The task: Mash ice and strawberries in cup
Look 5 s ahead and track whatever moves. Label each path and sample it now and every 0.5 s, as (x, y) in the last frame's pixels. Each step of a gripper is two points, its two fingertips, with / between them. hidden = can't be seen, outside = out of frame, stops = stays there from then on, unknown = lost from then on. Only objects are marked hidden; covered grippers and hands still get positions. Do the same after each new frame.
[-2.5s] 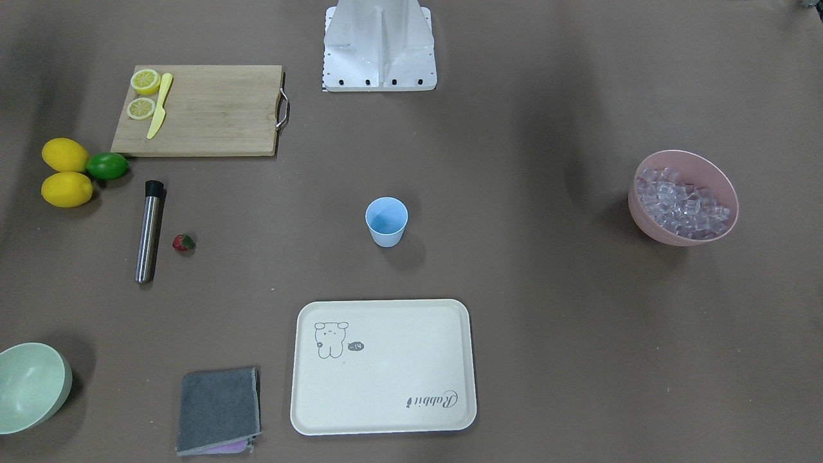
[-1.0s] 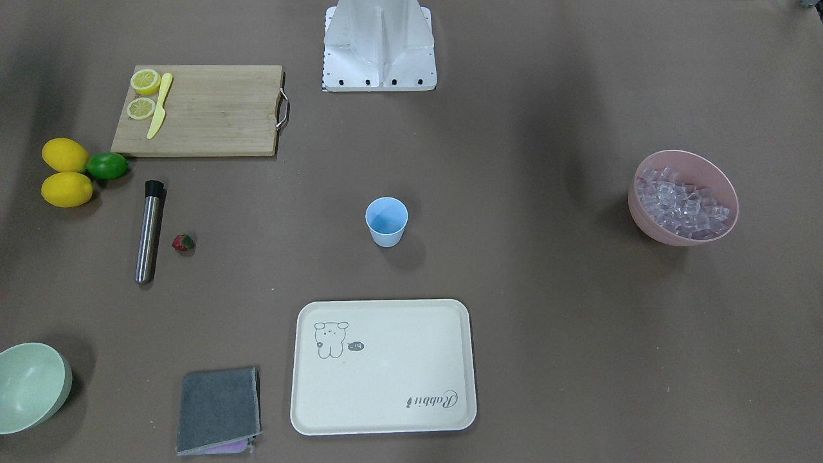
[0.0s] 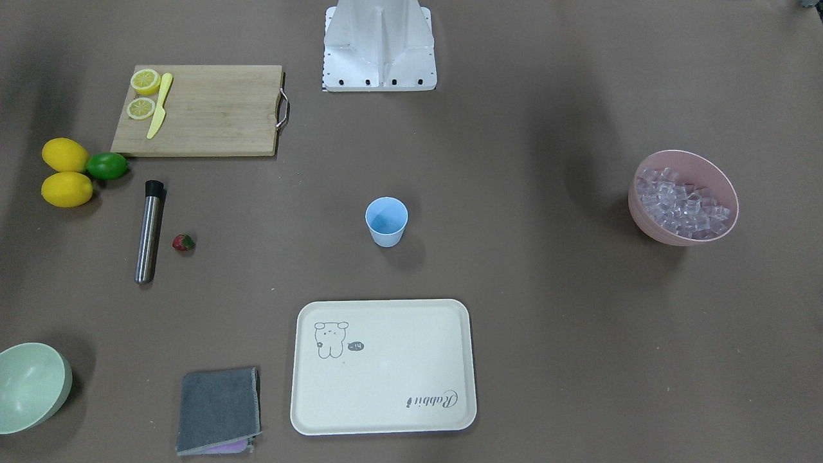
robot's left gripper: outside outside outside/(813, 132) (760, 167)/(716, 156) (726, 182)/(682, 173) (706, 194)/(663, 186) (698, 196)/(657, 189) (694, 196)/(655, 189) stops

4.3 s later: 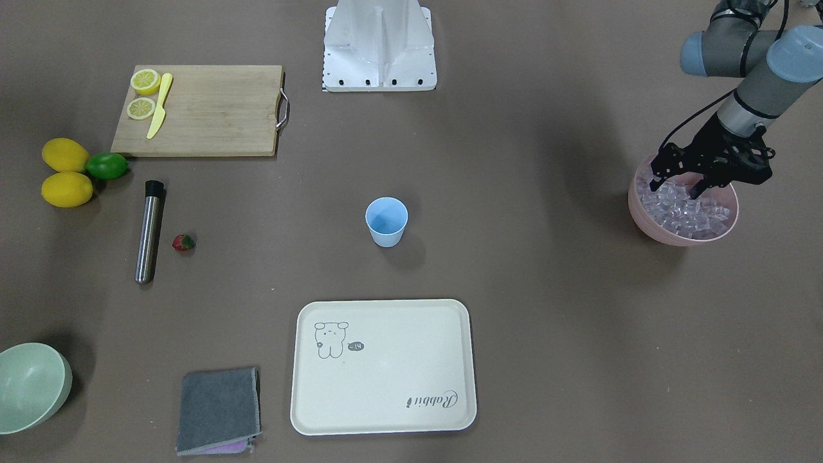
clear ice cube: (667, 194) (667, 195) (667, 195) (667, 195) (667, 193) (665, 190) (643, 192) (563, 197) (482, 204) (414, 210) (400, 218)
robot's left gripper: (689, 197)/(652, 189) (688, 197)/(651, 189) (684, 197)/(654, 191) (680, 196)/(656, 191) (671, 192)/(661, 190) (668, 189)/(658, 186) (646, 191)/(636, 187) (581, 200)/(571, 196) (481, 201)/(472, 197) (410, 210)/(400, 207) (395, 211)/(384, 209)

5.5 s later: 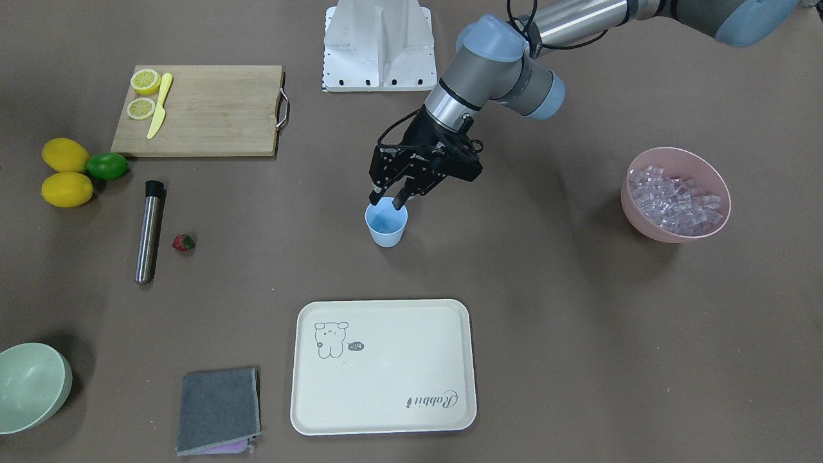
robot's left gripper: (390, 208)/(377, 205) (400, 206)/(369, 199) (437, 193)/(393, 186) (503, 169)/(457, 158) (619, 176)/(570, 162) (693, 176)/(643, 162) (706, 179)/(662, 168) (702, 184)/(661, 177) (691, 179)/(656, 173) (679, 175)/(647, 170) (671, 175)/(646, 170)

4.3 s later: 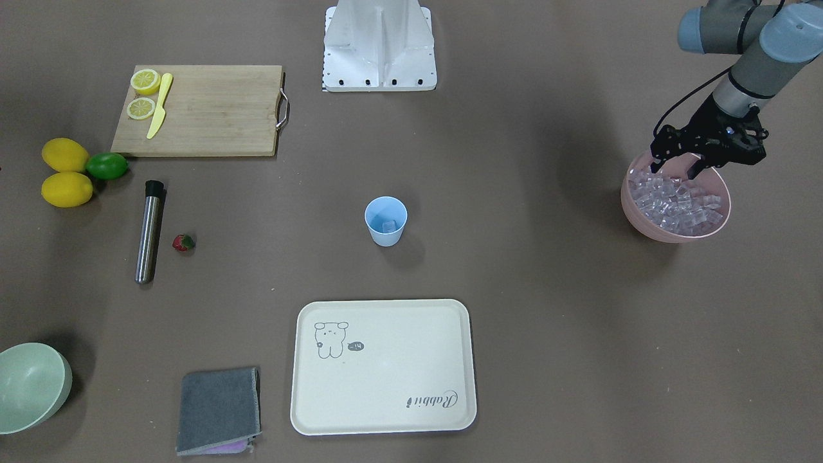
robot's left gripper: (687, 177)/(653, 171) (674, 175)/(645, 169) (670, 175)/(646, 170) (670, 175)/(646, 170) (669, 175)/(645, 171) (664, 176)/(648, 172) (658, 174)/(652, 173) (651, 171)/(651, 171) (651, 172)/(646, 171) (660, 175)/(635, 169) (671, 180)/(646, 173)

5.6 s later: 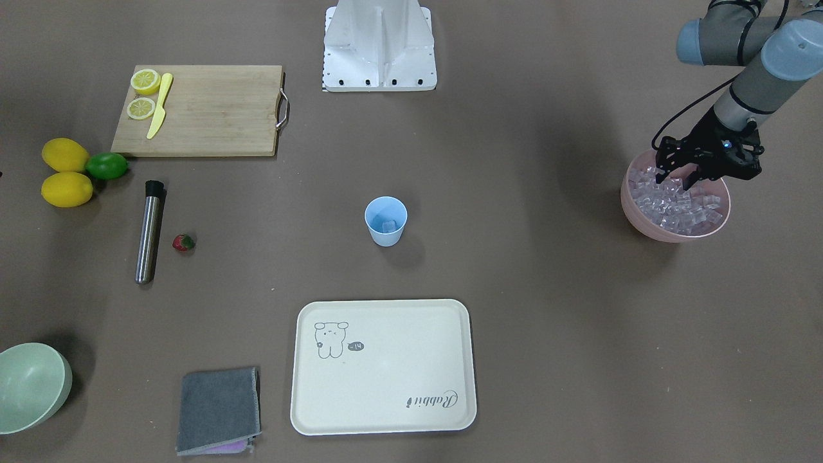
robot's left gripper: (683, 187)/(657, 181) (684, 191)/(659, 185) (684, 192)/(660, 186) (683, 191)/(659, 186) (680, 190)/(657, 185) (678, 190)/(655, 184) (673, 189)/(655, 184) (674, 188)/(656, 183) (673, 188)/(657, 184) (671, 188)/(661, 185) (666, 181)/(655, 177)

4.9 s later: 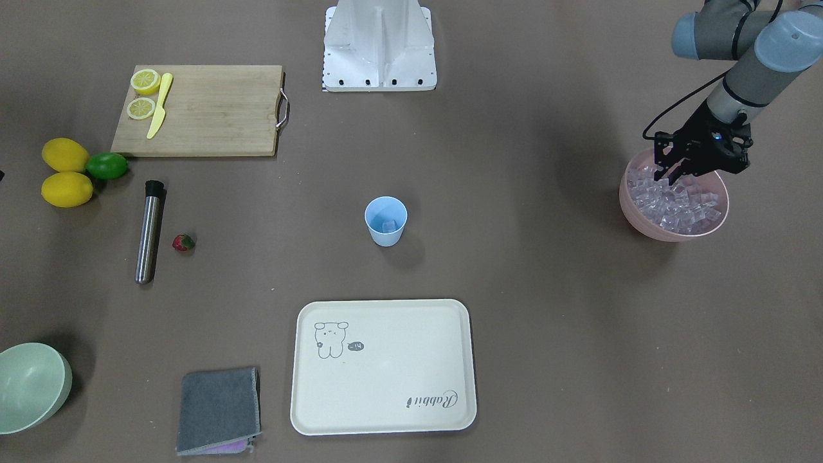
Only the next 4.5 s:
clear ice cube: (664, 186) (640, 189) (616, 192) (563, 195) (486, 198) (412, 202) (399, 211) (385, 219) (380, 224) (380, 226)
robot's left gripper: (667, 182)/(656, 179) (661, 176)/(650, 172) (636, 185)/(626, 181) (557, 189)/(547, 185) (458, 195)/(448, 192) (414, 198)/(403, 195) (395, 196)/(384, 194) (391, 195)/(381, 193) (406, 193)/(371, 187) (458, 183)/(413, 174)

